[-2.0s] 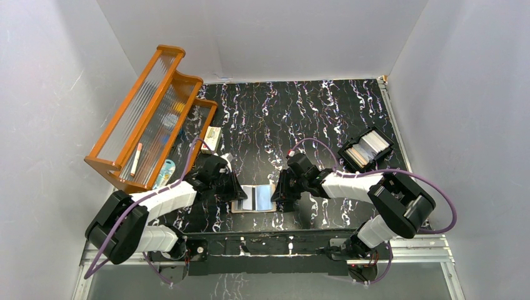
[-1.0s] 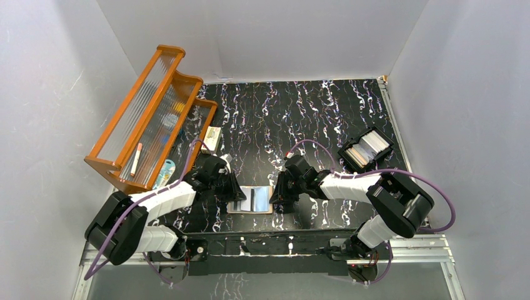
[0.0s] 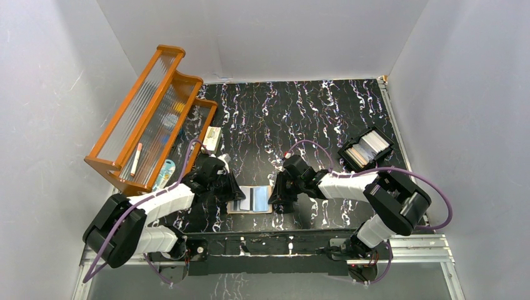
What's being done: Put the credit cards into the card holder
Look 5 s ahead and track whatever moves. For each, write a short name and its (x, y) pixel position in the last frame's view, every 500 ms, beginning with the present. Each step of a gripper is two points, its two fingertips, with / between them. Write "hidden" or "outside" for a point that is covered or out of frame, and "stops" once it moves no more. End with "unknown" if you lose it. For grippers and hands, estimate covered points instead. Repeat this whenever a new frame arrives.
silver credit card with black stripe: (246, 199) (246, 199) (246, 200) (244, 200) (249, 201) (255, 201) (258, 201) (258, 201) (258, 201) (256, 201) (251, 199)
robot's left gripper: (242, 197)/(244, 196) (238, 197)/(247, 194) (242, 198)/(251, 196) (238, 199)/(250, 196) (244, 201)/(254, 199) (251, 199)/(258, 198) (248, 193)/(261, 191) (230, 193)/(241, 190) (227, 200)/(236, 198) (231, 200)/(238, 199) (233, 200)/(239, 199)
robot's right gripper: (269, 202)/(271, 202) (269, 202)/(271, 202) (266, 202)/(267, 202) (267, 202)/(268, 203) (267, 202)/(268, 203) (267, 203)/(268, 203) (274, 197)/(276, 197) (264, 198)/(270, 200) (261, 199)/(267, 201) (259, 200)/(265, 202) (253, 196)/(258, 198)

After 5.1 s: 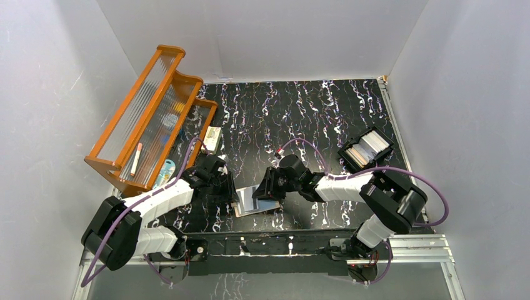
robot's left gripper: (233, 200)/(238, 199) (233, 200)/(238, 200) (233, 200)/(239, 199) (228, 181)/(242, 180) (219, 168)/(242, 171) (215, 175)/(237, 181) stops
robot's right gripper: (253, 196)/(258, 197) (246, 192)/(250, 194) (245, 194)/(249, 196) (268, 151)/(275, 150) (343, 132)/(350, 129) (367, 147)/(375, 143) (371, 149)/(378, 145) (375, 144)/(378, 142) (375, 143)/(378, 141) (374, 142)/(374, 142) (353, 131)/(353, 131)

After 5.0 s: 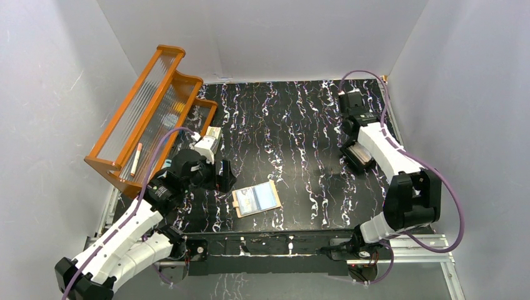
silver printed credit card: hidden hidden (292, 156) (275, 173) (259, 189) (258, 190) (260, 192) (260, 196) stops
robot's left gripper: (214, 173)/(236, 179) (218, 179)/(238, 183) (233, 189)/(239, 189) (237, 199)/(239, 199) (236, 200)/(238, 200) stops
robot's right gripper: (366, 134)/(366, 134) (329, 138)/(329, 138) (288, 163)/(288, 163) (267, 183)/(267, 183) (262, 191)/(262, 191) (262, 193)/(262, 193) (263, 192)/(263, 192) (265, 197)/(265, 197) (262, 200)/(262, 200) stops

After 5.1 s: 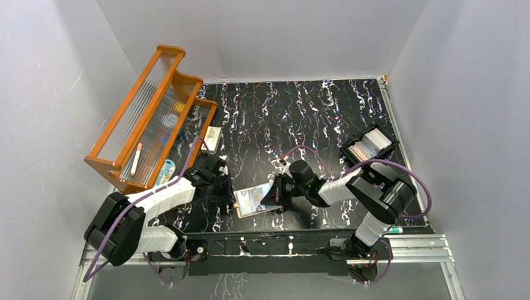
silver printed credit card: (256, 197) (253, 199) (253, 201) (247, 201) stops
robot's left gripper: (233, 200)/(235, 200) (234, 199)/(236, 199) (235, 199)/(237, 198) (233, 196)/(236, 196) (233, 193)/(236, 193) (235, 192)/(238, 192) (235, 194)/(237, 194) (234, 181)/(246, 180) (226, 168)/(248, 171) (223, 171)/(245, 179) (223, 170)/(244, 180)
robot's right gripper: (262, 202)/(262, 202) (259, 201)/(261, 201) (259, 198)/(264, 198) (248, 203)/(253, 202) (248, 201)/(253, 200) (249, 199)/(254, 199) (248, 199)/(249, 199) (261, 182)/(266, 182) (327, 135)/(336, 133) (366, 138)/(376, 134) (372, 143)/(381, 138)

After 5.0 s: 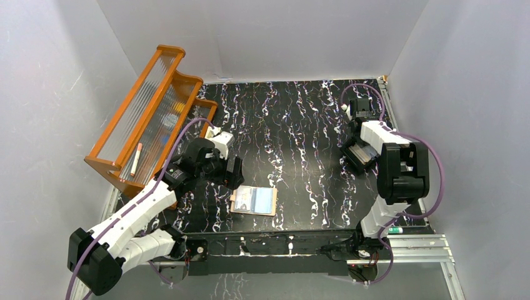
silver printed credit card: hidden hidden hidden hidden hidden hidden (272, 154) (266, 155) (262, 162) (257, 173) (252, 187)
robot's left gripper: (223, 171)/(244, 180) (222, 170)/(244, 179) (222, 170)/(244, 179) (222, 171)/(244, 180) (223, 179)/(245, 186) (234, 171)/(250, 173) (251, 157)/(258, 154) (259, 155)/(262, 154) (259, 160)/(259, 160) (253, 174)/(254, 174) (246, 192)/(247, 192)
robot's right gripper: (371, 143)/(379, 138) (373, 141)/(379, 138) (377, 137)/(378, 136) (374, 138)/(374, 138) (351, 127)/(351, 127) (309, 133)/(309, 133) (281, 154)/(281, 154) (272, 155)/(272, 155) (272, 161)/(274, 163) (280, 173)/(285, 176) (275, 198)/(280, 200)

